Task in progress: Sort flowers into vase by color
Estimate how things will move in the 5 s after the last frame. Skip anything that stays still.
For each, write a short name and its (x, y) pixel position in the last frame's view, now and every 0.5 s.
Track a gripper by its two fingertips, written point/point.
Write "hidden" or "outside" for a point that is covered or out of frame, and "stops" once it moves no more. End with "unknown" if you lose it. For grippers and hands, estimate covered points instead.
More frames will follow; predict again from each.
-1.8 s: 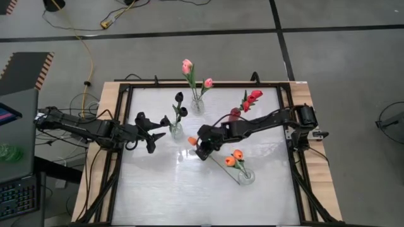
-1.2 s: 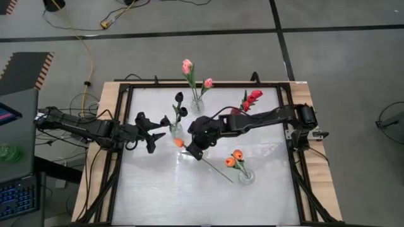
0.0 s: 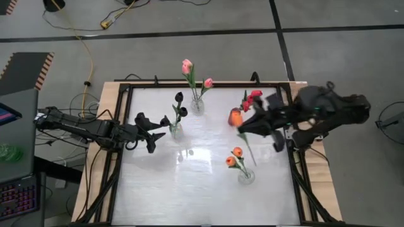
orange tulip: (244, 135) (248, 146) (252, 157) (251, 163) (248, 166) (246, 168) (246, 169) (248, 169) (247, 170) (243, 169) (241, 169)
robot's right gripper: (237, 128)/(237, 127) (249, 139)/(248, 138) (256, 152)/(256, 151) (252, 159)/(252, 158) (245, 166)/(245, 165) (245, 167)/(245, 165) (245, 167)/(245, 165) (246, 169)/(244, 163) (255, 169)/(252, 162) (254, 172)/(252, 165) (261, 159)/(259, 155)

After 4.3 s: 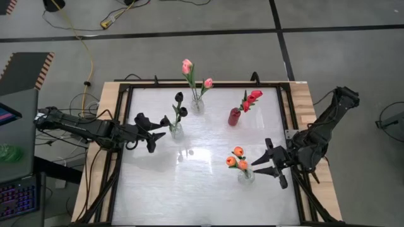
robot's left gripper: (163, 127)/(166, 133) (163, 127)/(166, 133) (166, 122)/(168, 127) (170, 119)/(170, 119) (168, 120)/(168, 120) (161, 122)/(161, 122) (157, 122)/(157, 122) stops
robot's right gripper: (254, 171)/(252, 164) (258, 167)/(256, 161) (262, 140)/(262, 140) (259, 131)/(259, 131) (252, 136)/(252, 136) (255, 137)/(255, 136) (254, 139)/(254, 138) stops

